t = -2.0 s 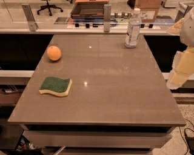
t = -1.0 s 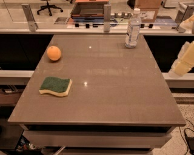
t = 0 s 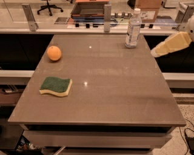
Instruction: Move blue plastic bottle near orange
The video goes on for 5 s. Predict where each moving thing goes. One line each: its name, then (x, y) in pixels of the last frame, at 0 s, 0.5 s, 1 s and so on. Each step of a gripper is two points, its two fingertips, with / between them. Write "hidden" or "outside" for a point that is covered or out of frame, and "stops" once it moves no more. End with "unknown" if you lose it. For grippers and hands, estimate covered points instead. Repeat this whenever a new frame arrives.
robot gripper with yellow fingers: (153, 54)/(172, 35) (145, 43)/(159, 30) (138, 36)/(151, 25) (131, 36)/(143, 26) (128, 37)/(139, 28) (128, 34)/(138, 26) (126, 32)/(135, 25) (124, 30)/(132, 23) (125, 28)/(130, 23) stops

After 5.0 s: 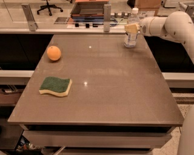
clear plastic bottle with blue label: (132, 29) (131, 28) (125, 29) (117, 29) (109, 30) (97, 32) (87, 34) (81, 37) (77, 40) (74, 41) (73, 42)
robot gripper with yellow fingers: (125, 28)/(129, 23) (124, 27)/(127, 22) (118, 28)/(122, 22) (110, 29)/(114, 23) (101, 30)/(107, 24) (88, 33)/(94, 26) (77, 34)/(83, 27) (70, 37)/(77, 29) (67, 39)/(74, 32) (64, 41)/(72, 33) (63, 41)/(71, 34)

